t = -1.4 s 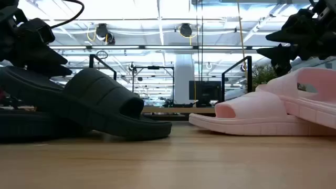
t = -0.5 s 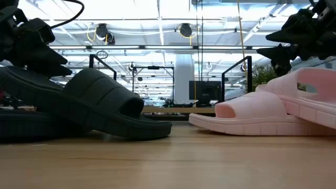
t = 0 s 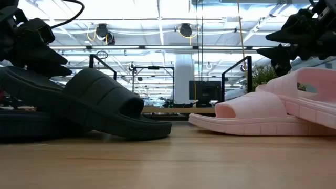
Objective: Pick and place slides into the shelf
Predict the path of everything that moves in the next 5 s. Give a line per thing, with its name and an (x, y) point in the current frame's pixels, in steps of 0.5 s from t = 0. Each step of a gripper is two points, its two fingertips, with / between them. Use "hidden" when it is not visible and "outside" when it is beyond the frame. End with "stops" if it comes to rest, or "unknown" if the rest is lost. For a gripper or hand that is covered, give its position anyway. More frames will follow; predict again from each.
robot's left gripper: (71, 72)/(66, 63) (71, 72)/(66, 63) (71, 72)/(66, 63) (72, 72)/(68, 63) (82, 29)/(78, 14) outside outside outside outside (116, 8)/outside (95, 38)/(112, 22)
robot's right gripper: (265, 38)/(258, 50) (266, 38)/(258, 50) outside outside outside outside outside outside outside stops

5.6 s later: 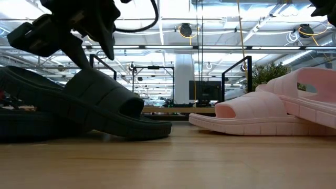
black slide sandal: (86, 104) (86, 104) (86, 105) (98, 73) (113, 34) (129, 3) (147, 5) (165, 7) (172, 6) (172, 4) (172, 2)
robot's left gripper: (91, 72)/(110, 59) (94, 82)/(113, 70) (96, 95)/(116, 84) (115, 82)/(117, 80) (140, 16)/(140, 16) outside outside outside outside outside outside

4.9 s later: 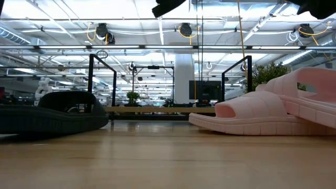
black slide sandal: (171, 2) (173, 3) (175, 4) (181, 4) (184, 4) (182, 4) (182, 3) (182, 2) (183, 2) (184, 1) (186, 1)

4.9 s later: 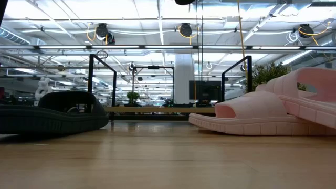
black slide sandal: (184, 1) (193, 1) (191, 1) (184, 1) hidden hidden (171, 1) hidden hidden hidden hidden

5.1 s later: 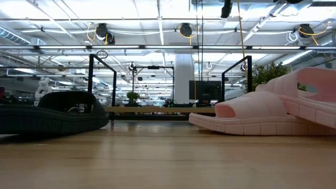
black slide sandal: hidden hidden hidden hidden hidden (160, 1) (162, 14) (178, 35) (196, 50) (204, 61) (208, 68)
robot's left gripper: outside outside outside outside outside outside (155, 18)/(155, 18) (165, 45)/(165, 45) (190, 53)/(190, 53) (196, 67)/(196, 67) (197, 69)/(197, 69)

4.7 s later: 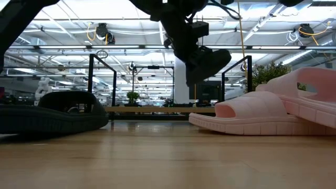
black slide sandal: (207, 65) (209, 70) (211, 75) (201, 83) (175, 83) (167, 69) (160, 83) (156, 88) (158, 90) (157, 92) (157, 93)
robot's left gripper: (196, 67)/(196, 67) (200, 66)/(200, 66) (202, 75)/(202, 75) (191, 80)/(191, 80) (174, 79)/(174, 79) (163, 70)/(163, 70) (159, 77)/(159, 77) (157, 85)/(157, 85) (155, 89)/(155, 89) stops

